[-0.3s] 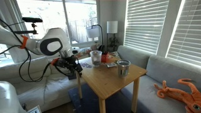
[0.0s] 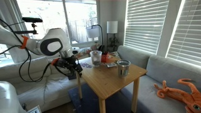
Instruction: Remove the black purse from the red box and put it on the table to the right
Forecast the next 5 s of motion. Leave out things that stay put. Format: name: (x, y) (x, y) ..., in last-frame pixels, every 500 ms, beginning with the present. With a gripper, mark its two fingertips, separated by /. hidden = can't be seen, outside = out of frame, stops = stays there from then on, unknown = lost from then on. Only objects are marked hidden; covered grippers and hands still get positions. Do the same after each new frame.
gripper: (81, 75)/(74, 73) (84, 67)/(77, 65) (87, 51)/(81, 48) (89, 49)/(83, 47) (100, 41)/(92, 42) (101, 43)/(94, 44) (102, 44)/(95, 44) (104, 48)/(97, 47) stops

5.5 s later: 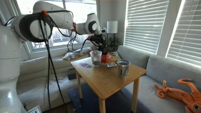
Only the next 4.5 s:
black oval purse: (102, 51) (103, 50) (103, 48) (103, 47) (105, 50) (103, 53) (96, 57) (95, 60) (99, 69) (104, 74)
gripper: (106, 48)/(100, 47) (107, 49)/(102, 47) (106, 48)/(104, 48) (107, 42)/(106, 42) (115, 36)/(114, 36) (108, 48)/(108, 48) (100, 50)/(99, 50) (101, 55)/(100, 55) (105, 64)/(104, 64) (110, 65)/(107, 66)

